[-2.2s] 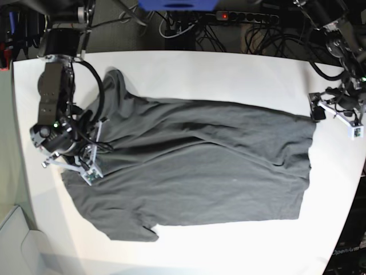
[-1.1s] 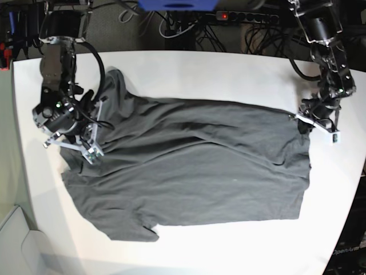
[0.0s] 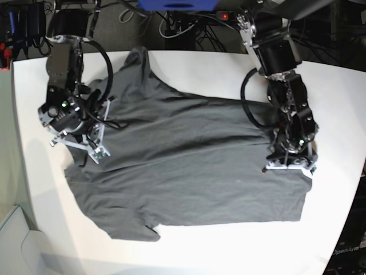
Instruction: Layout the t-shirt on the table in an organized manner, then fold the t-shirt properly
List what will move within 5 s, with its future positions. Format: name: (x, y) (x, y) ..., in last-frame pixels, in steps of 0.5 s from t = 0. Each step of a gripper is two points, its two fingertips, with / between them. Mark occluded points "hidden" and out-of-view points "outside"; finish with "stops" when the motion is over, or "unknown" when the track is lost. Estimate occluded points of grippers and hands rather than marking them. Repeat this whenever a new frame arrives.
grey t-shirt: (179, 158) (179, 158) (179, 158) (179, 158) (179, 158) (179, 158) (180, 157) (184, 154) (195, 145) (208, 133) (208, 133)
robot's left gripper: (282, 159)/(280, 160) (287, 140)/(265, 161) (310, 149)/(294, 162) (298, 145)/(280, 156) (291, 138)/(278, 146) (281, 137)/(276, 139) (294, 138)/(294, 138) (309, 113)/(309, 113) (338, 68)/(338, 69) (324, 51)/(315, 65) (321, 53)/(313, 66)
robot's right gripper: (98, 128)/(98, 129) (99, 123)/(98, 123) (101, 123)/(101, 123) (101, 124)/(101, 125) (101, 124)/(101, 125) (101, 124)/(101, 125) (102, 124)/(101, 125) (104, 125)/(104, 125) (110, 125)/(109, 125) (110, 126)/(109, 126) (106, 110)/(104, 111)

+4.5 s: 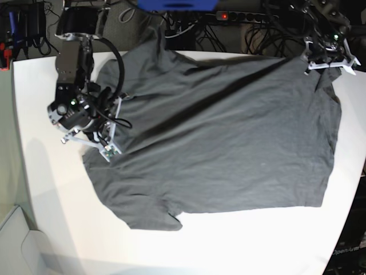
grey t-shirt: (208, 133) (208, 133) (208, 135) (208, 137) (208, 140) (207, 141) (207, 141) (207, 141) (207, 141) (206, 142) (203, 147)
robot's left gripper: (324, 51)/(315, 65) (321, 53)/(313, 66) (329, 82)/(320, 95) (301, 128)/(300, 129) (301, 155)/(301, 155) (294, 154)/(294, 155) (328, 136)/(309, 151) (352, 104)/(332, 117) (358, 93)/(333, 111) (354, 98)/(330, 116) (339, 112)/(334, 115)
robot's right gripper: (110, 126)/(109, 126) (106, 110)/(104, 111) (111, 109)/(100, 116) (100, 120)/(99, 121) (94, 124)/(93, 124) (93, 119)/(92, 120) (107, 123)/(87, 135) (121, 76)/(102, 86) (123, 69)/(104, 79) (130, 71)/(118, 77) (131, 79)/(130, 80)

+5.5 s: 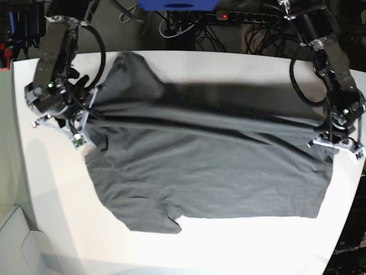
grey t-shirt: (199, 155) (193, 192) (192, 235) (182, 253) (178, 216) (183, 181) (186, 174) (186, 169) stops
robot's left gripper: (331, 136)/(330, 137) (324, 203)/(323, 204) outside outside (316, 212)/(315, 213) (312, 142)/(310, 142) (309, 126)/(307, 126) (314, 119)/(291, 127) (318, 111)/(295, 118) (344, 121)/(322, 131) (335, 128)/(313, 139)
robot's right gripper: (83, 115)/(81, 116) (39, 204)/(38, 204) outside outside (49, 195)/(47, 196) (60, 156)/(58, 156) (69, 134)/(68, 135) (80, 124)/(67, 131) (80, 114)/(62, 124) (97, 91)/(80, 101) (95, 91)/(79, 98)

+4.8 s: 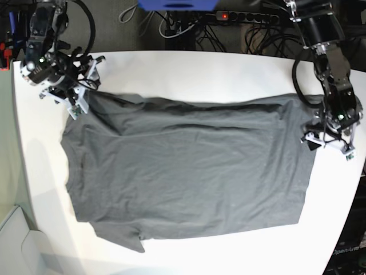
grey t-shirt: (186, 167) (186, 167) (193, 171) (194, 172) (194, 172) (194, 172) (194, 168) (186, 160) (184, 157) (181, 154) (180, 152)
robot's left gripper: (335, 129)/(313, 140) (329, 117)/(306, 122) (322, 110)/(320, 110) (318, 97)/(318, 97) (318, 91)/(317, 91) (318, 85)/(318, 86) (320, 94)/(319, 94) (323, 102)/(322, 102) (332, 110)/(317, 112) (336, 113)/(312, 117) (338, 112)/(313, 116)
robot's right gripper: (99, 84)/(83, 93) (92, 100)/(89, 102) (98, 173)/(96, 174) (124, 152)/(108, 167) (115, 126)/(98, 137) (114, 131)/(113, 132) (120, 90)/(118, 91) (133, 56)/(132, 57) (137, 38)/(123, 48) (77, 64)/(61, 72) (82, 84)/(66, 92)

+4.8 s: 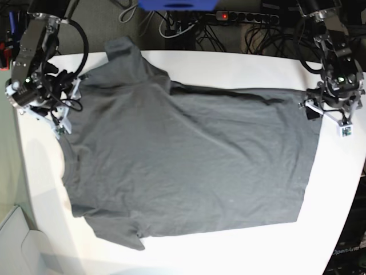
grey t-shirt: (180, 152) (180, 152) (179, 152) (179, 146) (179, 140) (180, 136) (180, 136) (180, 136) (180, 136) (180, 136) (173, 136)
robot's left gripper: (337, 112)/(313, 117) (338, 112)/(313, 117) (332, 101)/(309, 106) (335, 100)/(313, 105) (336, 75)/(313, 77) (337, 73)/(314, 75) (347, 86)/(313, 88) (363, 178)/(333, 192) (320, 173)/(292, 182) (307, 174)/(298, 177) (282, 195)/(281, 195)
robot's right gripper: (78, 97)/(61, 105) (86, 81)/(71, 88) (87, 84)/(86, 85) (80, 71)/(78, 71) (71, 77)/(69, 78) (72, 74)/(60, 79) (61, 91)/(48, 97) (96, 127)/(83, 134) (96, 116)/(83, 123) (97, 113)/(84, 119) (97, 112)/(84, 119)

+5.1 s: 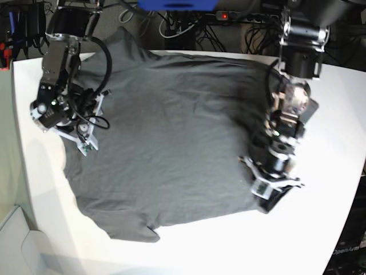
robot's left gripper: (261, 200)/(260, 200) (201, 135)/(201, 134) (232, 171)/(212, 148) (256, 148)/(227, 137) (258, 144)/(228, 146) (245, 147)/(216, 148) (247, 147)/(217, 149) (255, 146)/(227, 151) (242, 148)/(219, 151) (233, 159)/(232, 159) (275, 196)/(274, 196)
robot's right gripper: (97, 112)/(84, 119) (97, 113)/(84, 120) (97, 113)/(84, 120) (97, 113)/(84, 120) (100, 112)/(87, 119) (100, 112)/(87, 119) (102, 105)/(90, 111) (103, 107)/(91, 114) (103, 108)/(90, 114) stops

